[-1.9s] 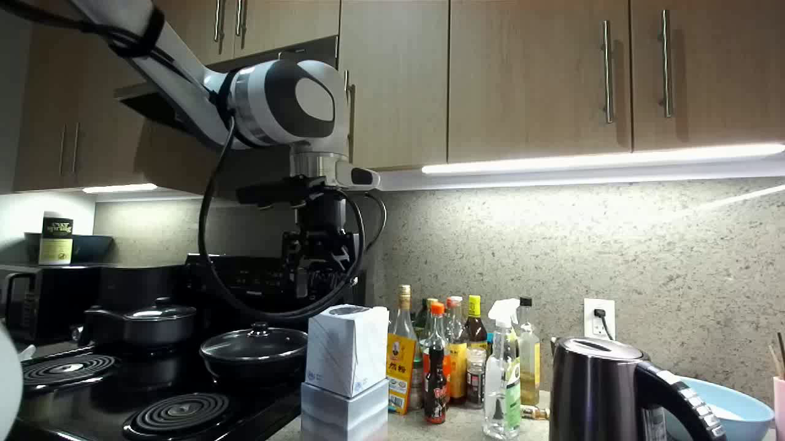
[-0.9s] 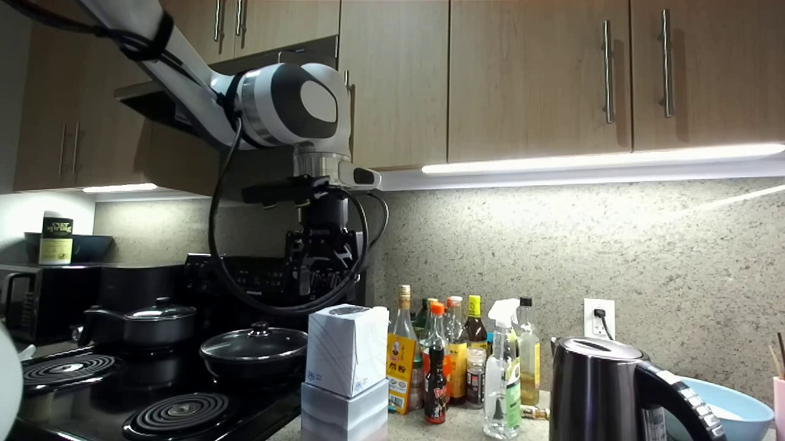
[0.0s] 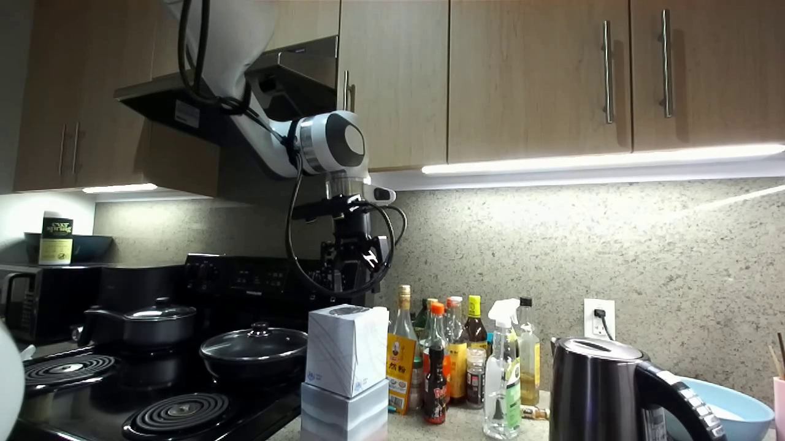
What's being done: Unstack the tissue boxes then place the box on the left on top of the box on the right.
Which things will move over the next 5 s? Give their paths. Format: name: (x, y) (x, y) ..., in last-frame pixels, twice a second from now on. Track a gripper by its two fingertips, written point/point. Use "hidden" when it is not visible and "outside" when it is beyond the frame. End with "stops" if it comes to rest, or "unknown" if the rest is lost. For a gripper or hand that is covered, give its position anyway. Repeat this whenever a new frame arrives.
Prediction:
white patterned tissue box: (347, 350) (347, 350) (347, 350) (351, 348) (366, 345) (392, 354) (412, 367) (425, 390) (437, 410) (448, 421) (463, 425)
gripper: (374, 292)/(340, 291) (384, 302)/(349, 300) (381, 323)/(355, 318) (372, 324)/(363, 321) (391, 314)/(386, 313) (429, 327)/(424, 326) (429, 329)/(424, 328) (454, 360)/(449, 359) (463, 388)/(457, 387) (470, 400)/(463, 398) (488, 397)/(457, 389)

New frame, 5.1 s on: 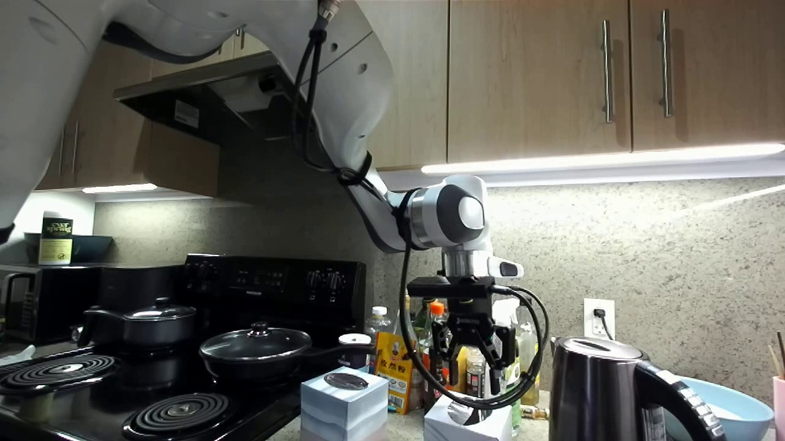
gripper: (492, 393)/(455, 385) (481, 355)/(438, 348) (440, 296)/(402, 298) (439, 306)/(401, 307) (404, 350)/(369, 343) (401, 357)/(366, 350) (379, 389)/(341, 381) (363, 401)/(334, 396) (367, 391)/(340, 386) (383, 376)/(345, 368) (383, 392)/(343, 384)

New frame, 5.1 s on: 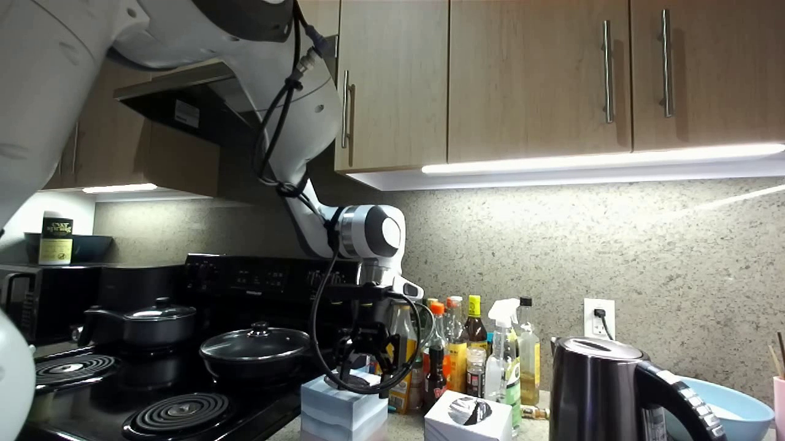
pale blue striped tissue box: (345, 409) (344, 409) (343, 409) (343, 409) (343, 409) (343, 409) (343, 409) (345, 407) (373, 382) (407, 371) (440, 367)
gripper: (381, 396)/(344, 388) (371, 396)/(351, 392) (367, 393)/(359, 391) (375, 382)/(355, 379) (386, 379)/(347, 372) (386, 389)/(345, 382) (383, 395)/(350, 389) (375, 392)/(361, 389) (397, 356)/(390, 355) (442, 324)/(436, 323) (467, 330)/(460, 329)

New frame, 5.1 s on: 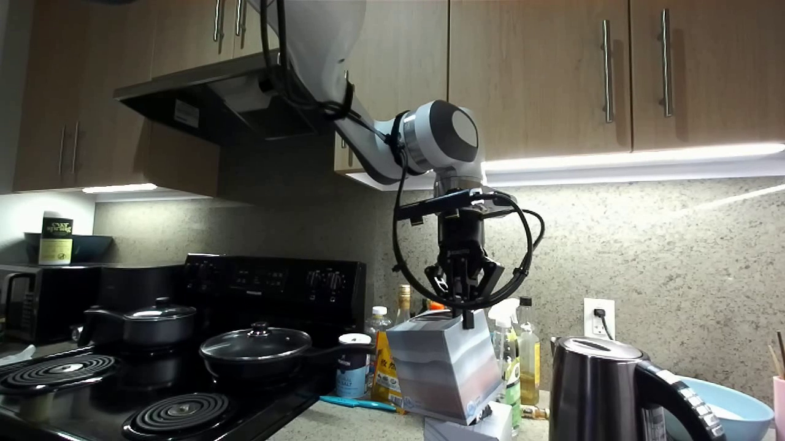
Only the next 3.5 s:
pale blue striped tissue box: (444, 366) (451, 366) (456, 370) (462, 375) stops
gripper: (467, 330)/(460, 329) (474, 330)/(467, 330) (494, 334)/(486, 334) (510, 348)/(501, 348) (511, 346)/(498, 347) (522, 338)/(482, 343) (536, 319)/(481, 328) (510, 279)/(462, 286)

